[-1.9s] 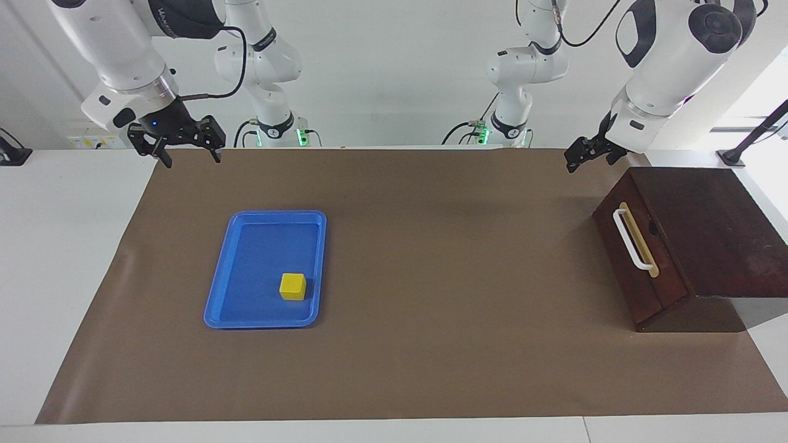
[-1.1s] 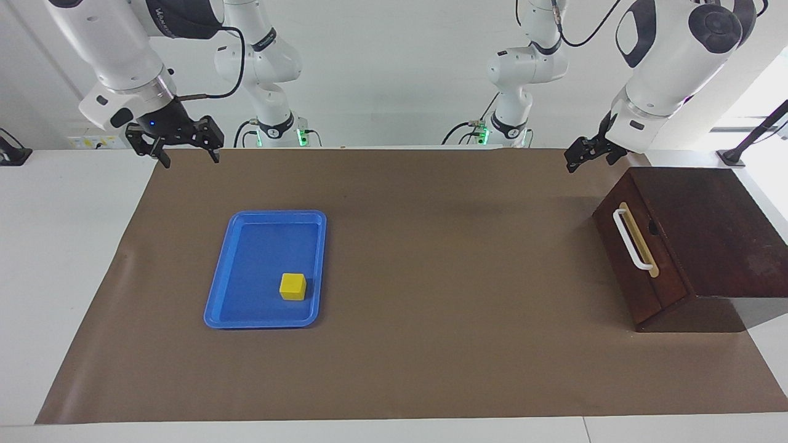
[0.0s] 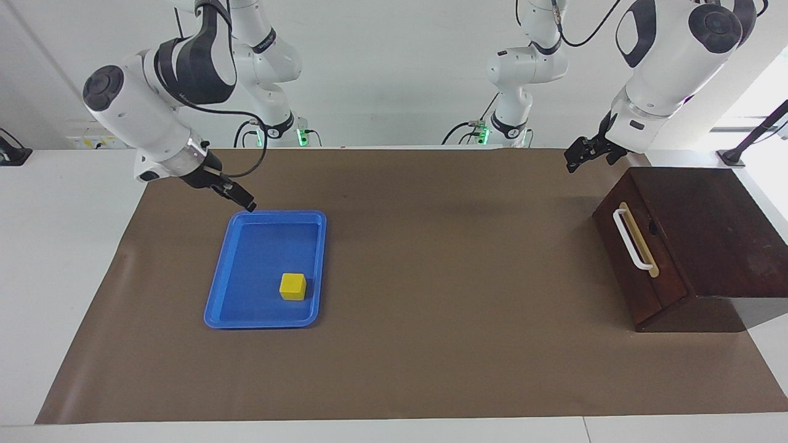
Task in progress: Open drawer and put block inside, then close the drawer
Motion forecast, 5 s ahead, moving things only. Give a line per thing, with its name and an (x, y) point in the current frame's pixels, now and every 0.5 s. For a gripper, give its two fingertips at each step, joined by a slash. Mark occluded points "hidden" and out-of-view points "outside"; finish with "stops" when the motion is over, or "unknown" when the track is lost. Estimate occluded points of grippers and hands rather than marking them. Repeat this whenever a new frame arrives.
yellow block: (293, 287) (293, 287) (293, 287) (293, 287) (293, 287) (293, 287) (293, 287) (293, 288) (296, 287) (317, 284) (368, 267)
wooden drawer with white handle: (672, 242) (672, 242) (672, 242) (672, 242) (668, 242) (637, 242) (625, 242) stops
robot's left gripper: (572, 169)/(608, 161) (577, 187)/(614, 179) (590, 228)/(631, 219) (603, 251)/(645, 247) (594, 255)/(634, 253) (545, 259)/(583, 257) (542, 255)/(581, 251) (539, 224)/(576, 212) (492, 221)/(509, 196) (489, 235)/(487, 204) (450, 244)/(450, 211)
robot's right gripper: (226, 194)/(252, 208) (256, 222)/(267, 246) (268, 246)/(270, 275) (279, 260)/(277, 292) (283, 270)/(278, 302) (291, 271)/(286, 303) (290, 272)/(285, 304) (294, 277)/(290, 300) (297, 280)/(294, 298) (310, 278)/(308, 297) (371, 257)/(373, 276)

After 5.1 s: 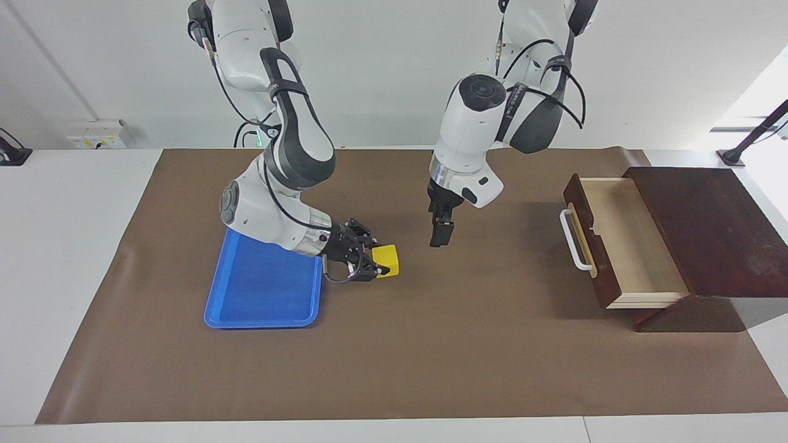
yellow block: (385, 261) (399, 252) (399, 251) (399, 250) (398, 250) (398, 250) (410, 250) (472, 241) (572, 223) (609, 225) (616, 230)
robot's left gripper: (436, 246)/(434, 214) (415, 261)/(409, 231) (416, 267)/(407, 237) (418, 270)/(408, 240) (409, 267)/(403, 248) (409, 266)/(403, 249) (414, 269)/(408, 251) (474, 261)/(467, 242) (610, 233)/(604, 214) (629, 240)/(625, 222) (626, 239)/(621, 221)
robot's right gripper: (384, 252)/(387, 271) (397, 244)/(402, 263) (398, 242)/(402, 261) (397, 241)/(402, 260) (397, 240)/(402, 259) (397, 240)/(402, 259) (395, 234)/(401, 263) (377, 236)/(383, 270) (322, 224)/(329, 255) (300, 215)/(310, 242) (248, 202)/(272, 216)

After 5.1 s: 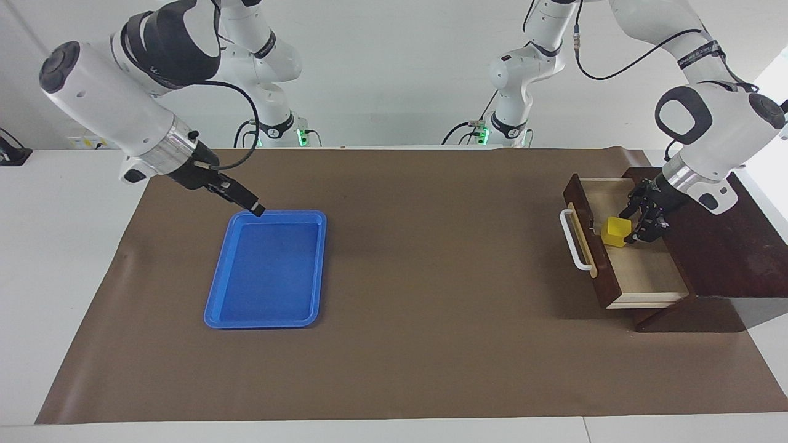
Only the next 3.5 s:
yellow block: (616, 231) (619, 236) (619, 236) (644, 237) hidden hidden hidden hidden
wooden drawer with white handle: (625, 242) (625, 242) (625, 242) (651, 244) (672, 242) stops
robot's left gripper: (629, 240)/(623, 219) (606, 236)/(603, 203) (575, 251)/(572, 219) (621, 256)/(607, 225) (652, 252)/(638, 222) (594, 225)/(608, 198) (574, 186)/(609, 175) (566, 178)/(604, 173)
robot's right gripper: (236, 199)/(262, 212) (181, 181)/(222, 183) (155, 184)/(201, 180) (167, 174)/(211, 171) stops

